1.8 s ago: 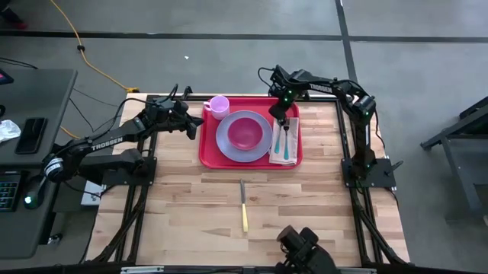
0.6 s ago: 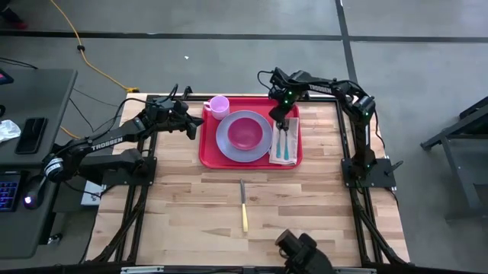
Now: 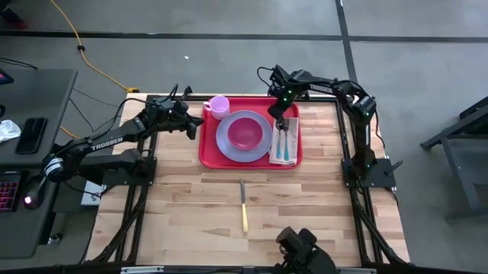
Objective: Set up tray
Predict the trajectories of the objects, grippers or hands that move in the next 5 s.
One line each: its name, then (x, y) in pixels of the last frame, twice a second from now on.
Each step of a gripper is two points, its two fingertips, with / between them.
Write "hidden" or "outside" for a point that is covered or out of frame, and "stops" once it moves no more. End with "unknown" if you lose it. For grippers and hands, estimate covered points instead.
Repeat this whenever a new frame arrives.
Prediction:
robot's left gripper: (203, 120)/(204, 121) (203, 121)/(205, 122) (202, 127)/(203, 128) (199, 137)/(200, 138) (187, 133)/(187, 135) (177, 134)/(177, 136) (178, 134)/(178, 136) (189, 139)/(189, 141) stops
robot's right gripper: (278, 111)/(278, 111) (281, 113)/(281, 113) (273, 163)/(273, 163) (251, 183)/(251, 183) (237, 193)/(238, 193) (234, 198)/(239, 196) (241, 200)/(247, 199) (244, 206)/(250, 204) (239, 206)/(245, 204) (241, 206)/(247, 204) (244, 204)/(247, 203)

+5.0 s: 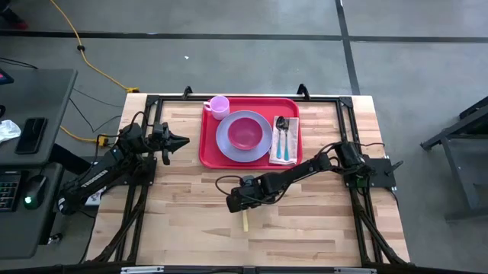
knife with yellow handle: (244, 205) (245, 205) (246, 205) (273, 194) (278, 193) (278, 193) (280, 195) (282, 198) (284, 200) (297, 202) (297, 171)
robot's right gripper: (244, 204)/(247, 203) (247, 203)/(248, 202) (250, 203)/(251, 203) (271, 195)/(272, 195) (276, 193)/(278, 192) (274, 194)/(278, 192) (275, 194)/(276, 194) (278, 195)/(278, 195) (283, 200)/(283, 200) (295, 204)/(295, 204) (295, 172)/(295, 172)

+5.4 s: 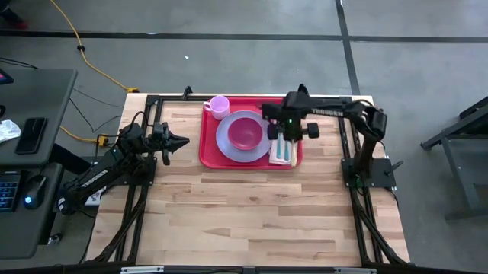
robot's right gripper: (294, 144)/(294, 144) (288, 139)/(288, 139) (293, 134)/(293, 134) (293, 133)/(293, 133) (293, 144)/(294, 144) (292, 142)/(292, 142) (291, 139)/(292, 139) (292, 135)/(292, 135) (291, 136)/(292, 136) (290, 139)/(291, 139) (286, 136)/(289, 136)

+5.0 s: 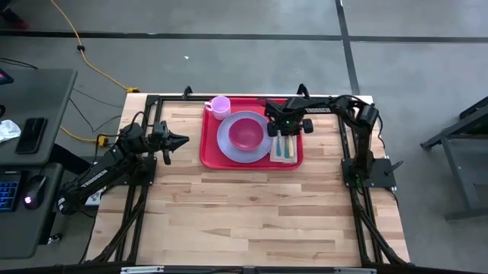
robot's right gripper: (287, 137)/(289, 137) (284, 137)/(289, 136) (287, 139)/(292, 138) (287, 139)/(292, 139) (286, 128)/(292, 128) (273, 125)/(277, 124) (282, 130)/(285, 129) stops

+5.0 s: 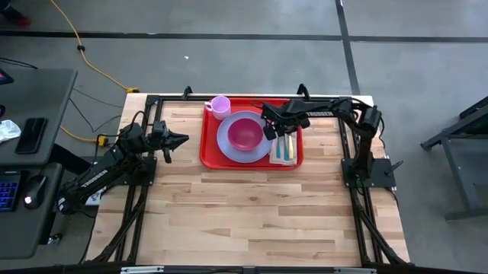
robot's left gripper: (189, 137)/(189, 139) (189, 137)/(189, 139) (189, 137)/(189, 139) (189, 137)/(189, 139) (189, 137)/(189, 139) (189, 137)/(189, 139) (189, 136)/(189, 138) (189, 136)/(189, 138) (187, 146)/(187, 148) (187, 148)/(186, 150) (187, 151)/(186, 153)
robot's right gripper: (283, 132)/(287, 131) (283, 134)/(286, 133) (283, 134)/(287, 133) (283, 134)/(287, 133) (285, 131)/(289, 130) (285, 128)/(289, 127) (291, 115)/(294, 114) (302, 113)/(302, 113) (306, 121)/(306, 121) (315, 139)/(315, 139) (317, 146)/(317, 146)

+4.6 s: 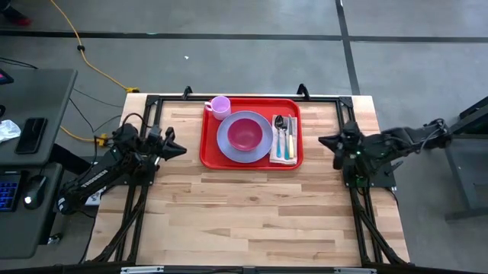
robot's left gripper: (187, 150)/(186, 152) (188, 150)/(187, 152) (189, 146)/(189, 148) (191, 144)/(191, 146) (198, 149)/(198, 151) (195, 149)/(195, 151) (194, 151)/(194, 154) stops
robot's right gripper: (317, 140)/(317, 140) (315, 149)/(315, 149) (310, 147)/(310, 147) (309, 145)/(309, 145) (307, 144)/(307, 144) (311, 141)/(311, 141) (318, 139)/(318, 139) (313, 140)/(313, 140) (312, 144)/(312, 144) stops

